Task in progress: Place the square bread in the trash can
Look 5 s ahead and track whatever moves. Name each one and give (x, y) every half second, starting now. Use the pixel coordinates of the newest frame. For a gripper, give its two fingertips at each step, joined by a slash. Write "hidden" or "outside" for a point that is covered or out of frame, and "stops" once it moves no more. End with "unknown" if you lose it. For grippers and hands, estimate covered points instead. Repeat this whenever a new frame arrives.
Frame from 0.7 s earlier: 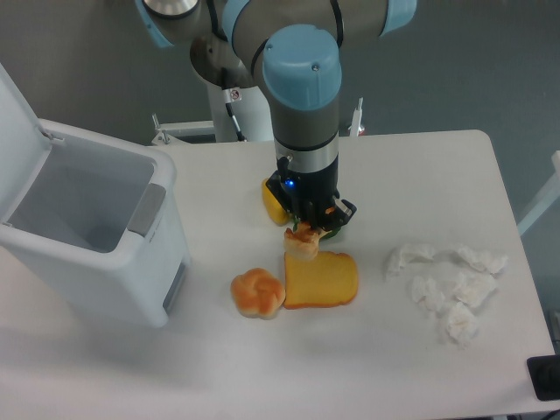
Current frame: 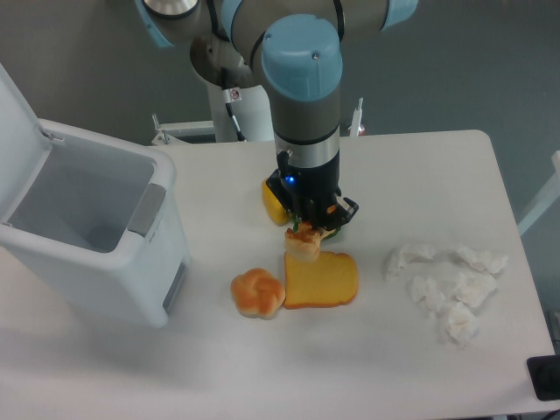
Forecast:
golden square pastry bread: (308, 240) (261, 210) (169, 177) (100, 180) (81, 194) (79, 201) (83, 210) (95, 219) (101, 221) (97, 227) (92, 241)
gripper: (320, 237)/(310, 232) (279, 222)/(269, 217) (185, 171)/(168, 164) (105, 184)/(78, 172) (100, 198)/(47, 169) (90, 201)/(38, 169) (93, 210)/(41, 180) (111, 222)/(56, 193) (118, 222)/(63, 194) stops

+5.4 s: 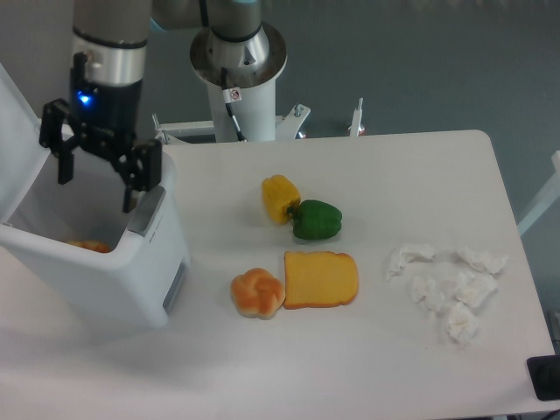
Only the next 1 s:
golden square pastry bread: (88, 254) (103, 264) (103, 264)
gripper: (120, 208)/(64, 181) (175, 203)/(121, 178) (306, 226)/(255, 203)

